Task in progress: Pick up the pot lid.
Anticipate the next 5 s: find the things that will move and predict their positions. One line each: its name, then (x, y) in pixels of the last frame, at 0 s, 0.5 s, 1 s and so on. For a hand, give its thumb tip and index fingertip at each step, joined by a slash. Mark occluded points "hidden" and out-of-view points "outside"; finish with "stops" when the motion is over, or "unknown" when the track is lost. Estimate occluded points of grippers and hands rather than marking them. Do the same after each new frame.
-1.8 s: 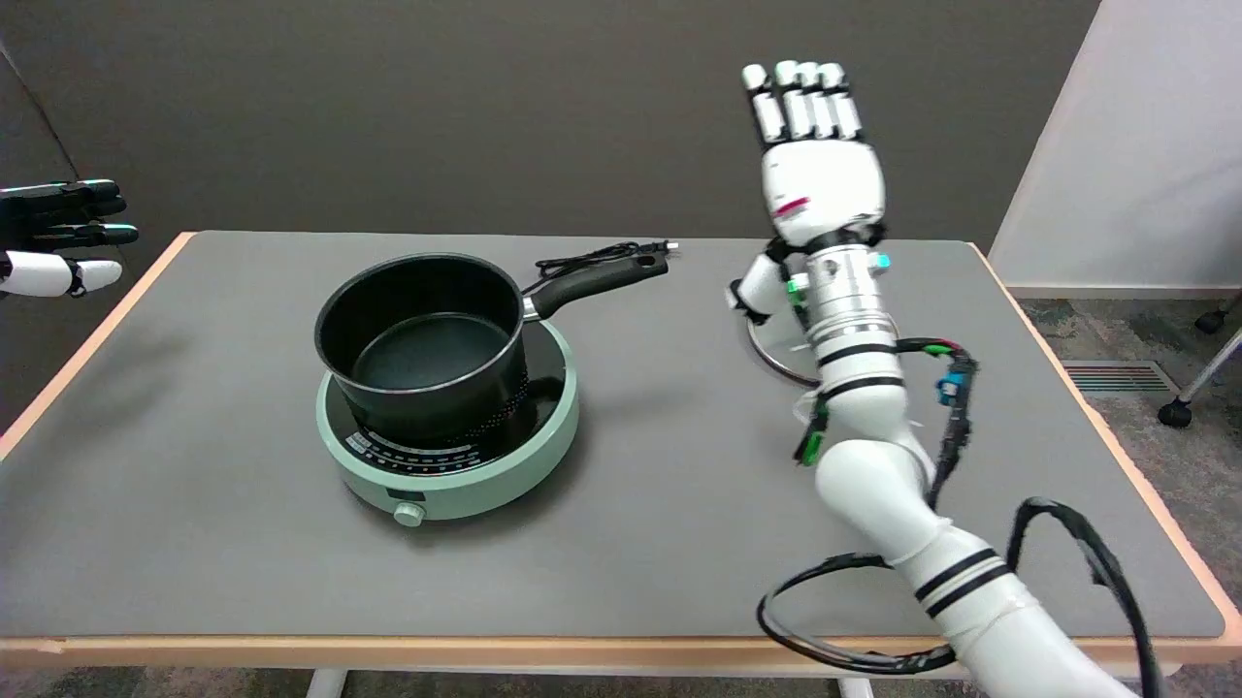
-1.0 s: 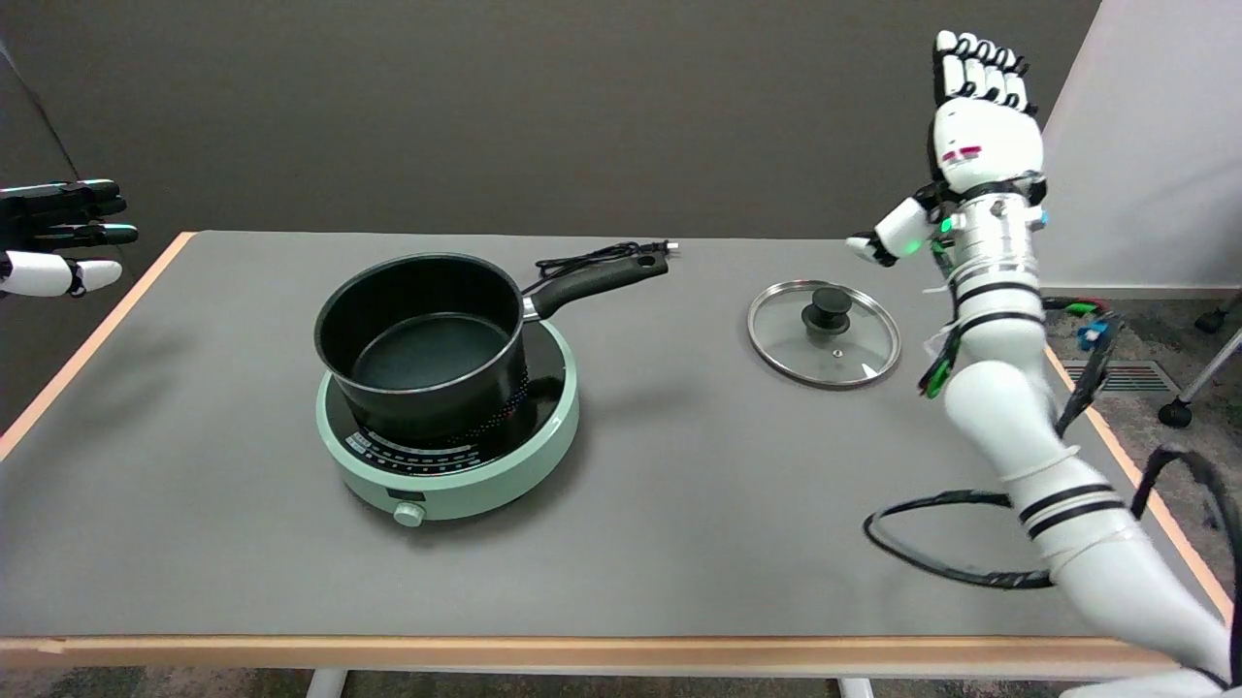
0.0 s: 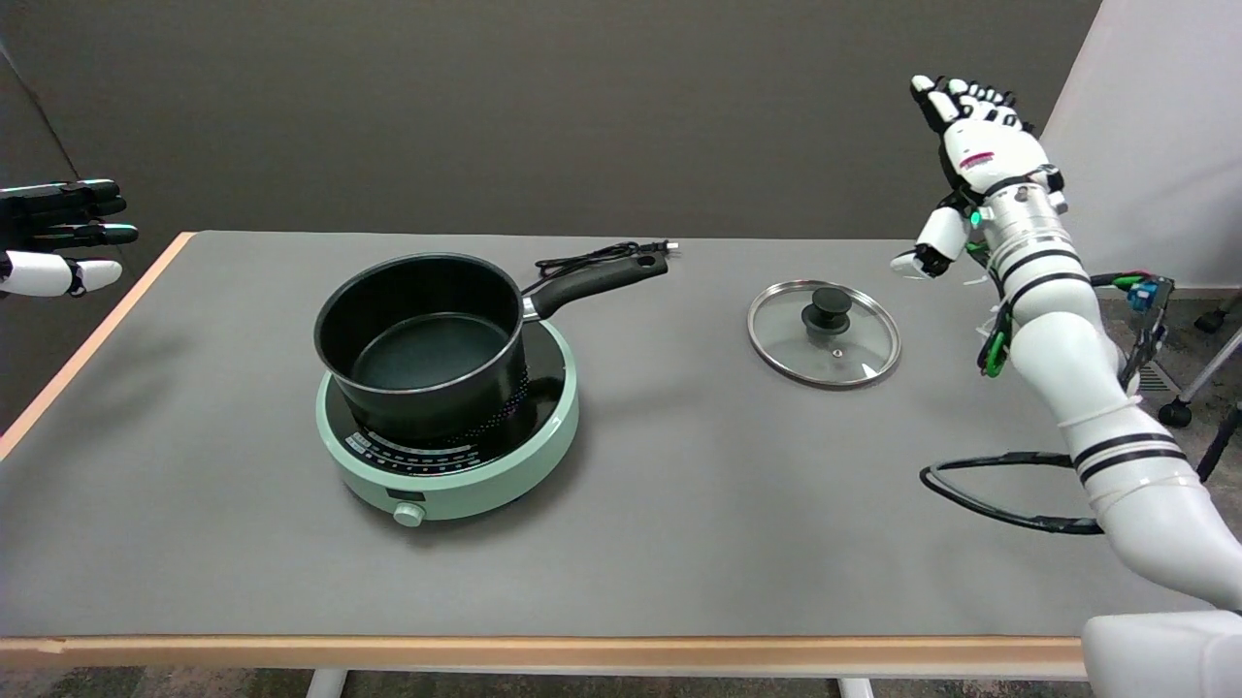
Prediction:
right robot hand: (893, 266)/(916, 81) (872, 266)/(883, 97) (851, 267)/(850, 113) (839, 262)/(832, 131) (841, 248)/(836, 152) (840, 242)/(837, 174) (829, 268)/(827, 199) (818, 293)/(818, 224) (811, 315)/(811, 246) (814, 314)/(808, 252) (815, 313)/(807, 261)

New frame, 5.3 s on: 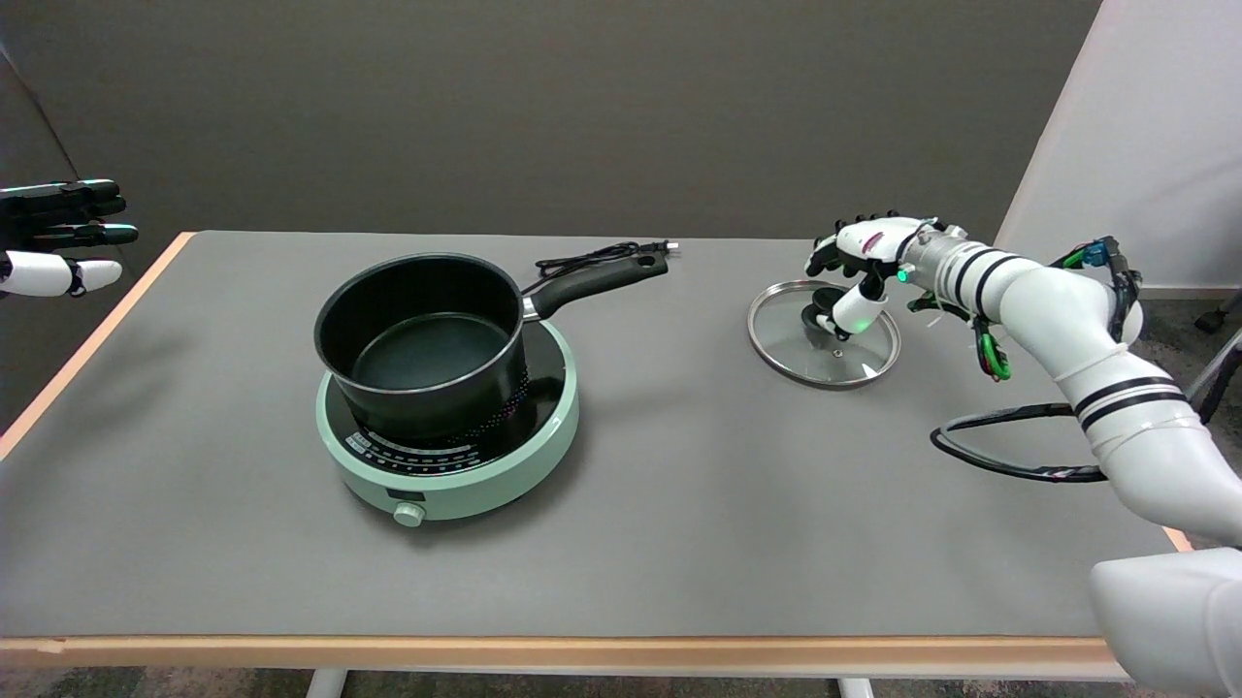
right robot hand: (819, 320)/(809, 269) (823, 326)/(813, 288) (827, 329)/(817, 305) stops

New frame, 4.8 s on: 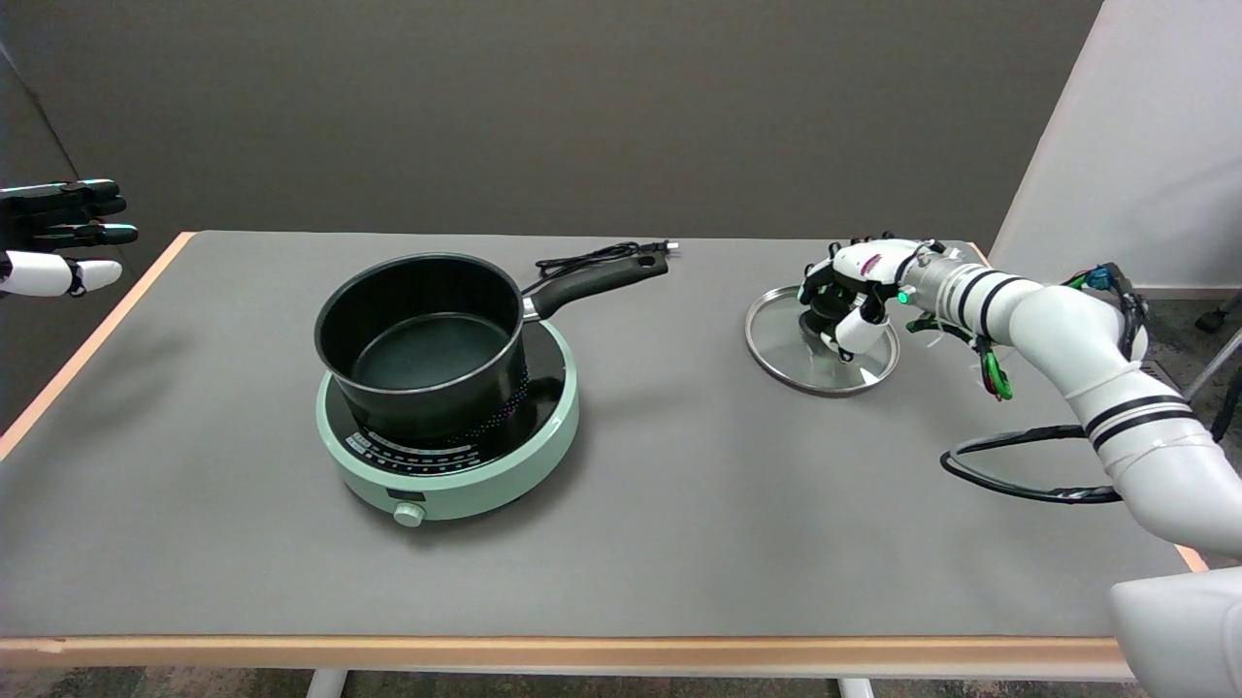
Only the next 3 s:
glass pot lid with black knob: (823, 339) (825, 341) (822, 335) (810, 319) (798, 304) (790, 277) (784, 234)
right robot hand: (825, 337)/(805, 302) (822, 336)/(811, 310) (818, 331)/(811, 311) (812, 320)/(801, 305) (807, 309)/(792, 298) (800, 286)/(785, 275) (794, 249)/(782, 235)

